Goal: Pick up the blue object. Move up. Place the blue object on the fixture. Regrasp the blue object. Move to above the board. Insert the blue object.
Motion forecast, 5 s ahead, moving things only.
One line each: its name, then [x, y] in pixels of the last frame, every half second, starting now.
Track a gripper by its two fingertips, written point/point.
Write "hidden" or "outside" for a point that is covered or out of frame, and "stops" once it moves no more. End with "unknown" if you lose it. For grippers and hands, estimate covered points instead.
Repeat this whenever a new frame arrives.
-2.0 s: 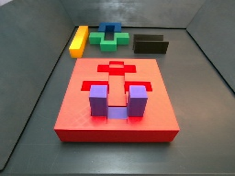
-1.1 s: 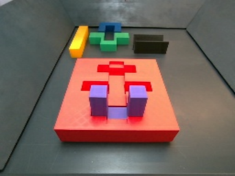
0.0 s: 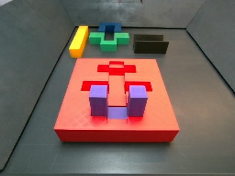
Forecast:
gripper: [141, 1]/[120, 1] [144, 11]/[124, 10] [143, 19]/[123, 18] [140, 22]/[120, 20] [135, 26]/[116, 24] [132, 30]/[113, 27] [129, 32]/[110, 30] [128, 34]/[110, 32] [124, 33]/[116, 32] stops

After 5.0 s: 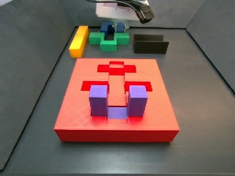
blue U-shaped block: [112, 29] [112, 24] [112, 19] [115, 17] [118, 15] [125, 17] [132, 19] [138, 23] [145, 29] [150, 33] [153, 36]
gripper: [124, 34]/[116, 33] [123, 34]/[115, 33] [124, 24]/[115, 23] [124, 24]/[115, 24] [132, 16]/[123, 15] [139, 16]/[130, 15] [145, 15]/[136, 15] [154, 16]/[144, 17] [163, 20]/[152, 21] [167, 28]/[156, 28] [170, 34]/[159, 34]

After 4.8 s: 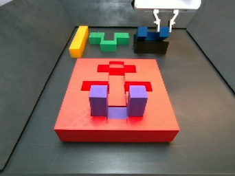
gripper: [169, 32]/[158, 32] [171, 35]/[160, 35] [171, 32]/[161, 33] [176, 32]/[156, 33] [183, 23]/[158, 25] [192, 14]/[165, 15] [199, 10]/[170, 9] [205, 11]/[174, 9] [212, 10]/[180, 8] [207, 18]/[176, 18] [198, 16]/[170, 19]

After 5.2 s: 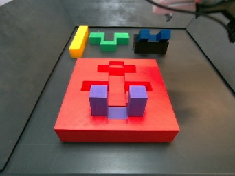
blue U-shaped block: [153, 37] [153, 37] [153, 37] [153, 37] [153, 37] [153, 37] [157, 37] [157, 37] [159, 36] [162, 28] [168, 0]
gripper: [195, 15]/[168, 18] [189, 19]/[162, 23] [185, 24]/[159, 27] [183, 28]/[157, 30] [180, 36]/[156, 35] [180, 37]/[157, 36] [173, 37]/[163, 36] [174, 37]/[163, 36] [177, 35]/[166, 35] [179, 33]/[168, 32] outside

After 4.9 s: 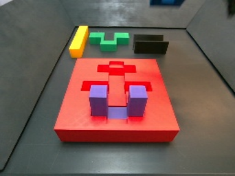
blue U-shaped block: [168, 0] hidden hidden hidden [112, 0] [109, 2] [129, 10] [127, 29] [119, 38] [121, 42] [122, 44]
gripper: outside outside outside outside outside outside outside [152, 19]/[136, 19] [141, 29]/[125, 29] [143, 32]/[126, 31] [146, 37]/[130, 36]

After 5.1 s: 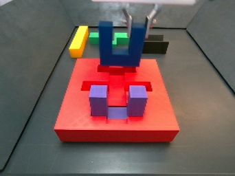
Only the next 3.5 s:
blue U-shaped block: [122, 44] [118, 47] [118, 48] [120, 49] [122, 51] [115, 52] [116, 55] [116, 64]
gripper: [145, 35]/[129, 35] [140, 35]/[124, 35] [137, 40]/[121, 40] [138, 41]/[123, 42] [144, 41]/[128, 42] [137, 42]/[122, 43] [138, 44]/[123, 45] [138, 55]/[123, 56]

